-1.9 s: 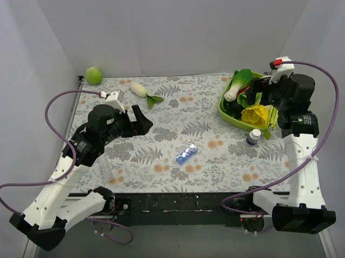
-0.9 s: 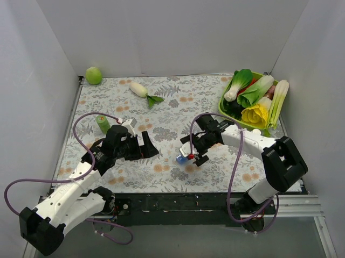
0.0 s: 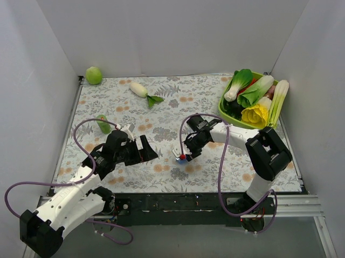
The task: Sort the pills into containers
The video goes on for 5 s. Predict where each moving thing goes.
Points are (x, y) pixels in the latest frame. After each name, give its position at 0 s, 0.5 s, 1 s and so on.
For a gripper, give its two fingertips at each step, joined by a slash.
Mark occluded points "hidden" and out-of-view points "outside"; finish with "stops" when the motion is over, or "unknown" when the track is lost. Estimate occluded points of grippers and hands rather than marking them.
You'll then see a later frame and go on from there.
robot's left gripper: (142, 159)/(157, 155) (153, 167)/(165, 161) (167, 164)/(176, 157) (169, 163)/(178, 156) (165, 163)/(174, 157) (164, 163)/(174, 157) (169, 161)/(177, 154) (170, 159)/(175, 153) (174, 156)/(175, 153) stops
robot's right gripper: (186, 159)/(182, 153) (189, 160)/(185, 153) (185, 158)/(185, 155) (186, 163)/(184, 152) (181, 160)/(179, 148) (184, 159)/(182, 149) (183, 158)/(181, 151) (180, 157)/(179, 149) stops

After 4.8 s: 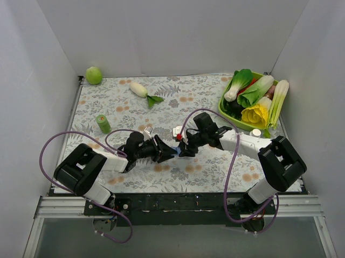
blue pill organizer: (182, 151) (181, 154) (180, 158) (179, 160) (179, 160) (179, 160) (182, 155) (188, 146) (192, 143) stops
robot's left gripper: (174, 156)/(177, 152) (174, 155)/(176, 153) (172, 158)/(174, 157) (171, 162)/(173, 161) (171, 162)/(173, 160) (171, 161)/(173, 159) (171, 159)/(173, 157) (162, 148)/(168, 143) (158, 147)/(165, 143) (163, 146)/(169, 143) (178, 141)/(181, 140)
robot's right gripper: (178, 155)/(178, 148) (178, 157)/(178, 150) (179, 159)/(178, 152) (180, 150)/(181, 145) (183, 154)/(182, 142) (185, 166)/(182, 152) (182, 162)/(180, 155) (187, 154)/(187, 147) (195, 151)/(195, 141) (194, 141)/(196, 127) (190, 141)/(193, 131)

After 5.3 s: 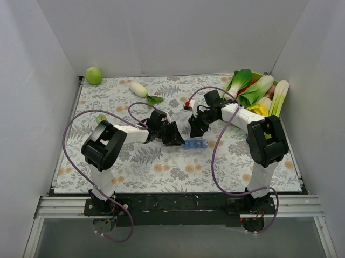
green pill bottle: (103, 124) (103, 124) (103, 124) (103, 124) (103, 124) (103, 124) (103, 124) (103, 124) (105, 124) (127, 129) (164, 143)
robot's left gripper: (181, 144)/(184, 142) (181, 143)/(185, 141) (181, 144)/(186, 142) (181, 144)/(186, 142) (182, 143)/(187, 141) (169, 123)/(182, 119) (97, 110)/(115, 100) (91, 124)/(107, 115) (99, 123)/(107, 119) (129, 123)/(137, 120) (156, 141)/(163, 140)
robot's right gripper: (190, 136)/(193, 131) (191, 135)/(193, 132) (192, 136)/(194, 133) (194, 132)/(196, 129) (192, 133)/(198, 125) (197, 128)/(200, 115) (195, 142)/(196, 127) (192, 142)/(194, 127) (193, 144)/(195, 129) (198, 155)/(194, 136) (189, 158)/(187, 140)

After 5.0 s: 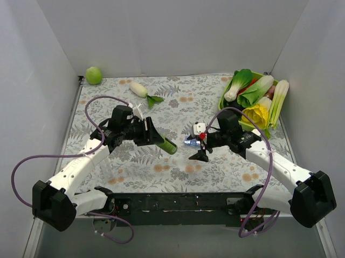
green pill bottle: (166, 144) (172, 144) (175, 143) (182, 148) (189, 151) (189, 150) (187, 149) (188, 146) (186, 145) (185, 144) (184, 149)
robot's left gripper: (156, 142)/(163, 140) (164, 142)/(170, 140) (167, 141)/(173, 139) (157, 130)/(167, 140) (169, 131)/(175, 150) (182, 135)/(184, 157) (184, 142)/(187, 155) (184, 142)/(191, 145) (177, 145)/(184, 139) (165, 148)/(175, 136) (153, 145)/(164, 152)
robot's right gripper: (188, 158)/(187, 139) (178, 157)/(178, 140) (173, 151)/(175, 142) (183, 156)/(182, 144) (191, 158)/(191, 145) (189, 158)/(189, 146) (188, 157)/(188, 145) (188, 156)/(190, 145) (187, 153)/(190, 142) (186, 151)/(189, 140) (185, 156)/(186, 144)

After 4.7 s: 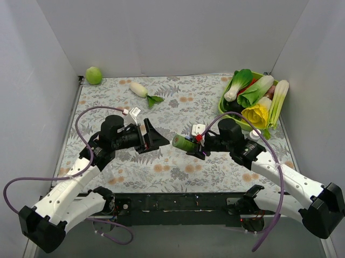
green pill bottle: (184, 144) (184, 153) (186, 154) (186, 154) (186, 153) (185, 149) (184, 146) (183, 151) (182, 154) stops
robot's left gripper: (159, 147)/(169, 142) (150, 137)/(160, 155) (157, 141)/(163, 161) (172, 147)/(175, 168) (179, 147)/(182, 160) (179, 146)/(186, 151) (176, 148)/(182, 140) (162, 142)/(170, 137) (163, 133)/(167, 154) (177, 144)/(179, 164) (176, 148)/(179, 159)
robot's right gripper: (186, 152)/(188, 141) (186, 160)/(186, 148) (188, 160)/(187, 148) (188, 159)/(187, 148) (188, 159)/(187, 147) (189, 154)/(189, 142) (187, 151)/(189, 139) (186, 155)/(187, 143) (184, 162)/(183, 151) stops

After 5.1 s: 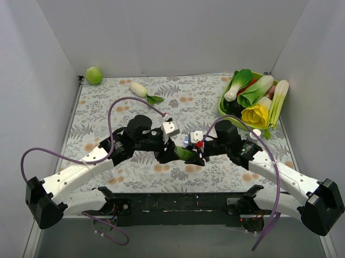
green pill bottle: (184, 154) (183, 150) (184, 145) (183, 148) stops
robot's left gripper: (176, 148)/(180, 158) (177, 150)/(184, 146) (174, 147)/(183, 133) (161, 136)/(172, 137) (171, 132)/(174, 155) (176, 140)/(178, 158) (175, 146)/(180, 154) (174, 150)/(182, 143) (164, 149)/(175, 145) (165, 132)/(170, 153) (177, 143)/(179, 151)
robot's right gripper: (184, 162)/(183, 150) (187, 156)/(188, 145) (186, 151)/(187, 139) (185, 154)/(185, 142) (184, 157)/(184, 145) (184, 158)/(184, 146) (184, 156)/(184, 144) (184, 152)/(185, 141) (185, 154)/(186, 142) (185, 156)/(185, 144) (185, 157)/(185, 145)

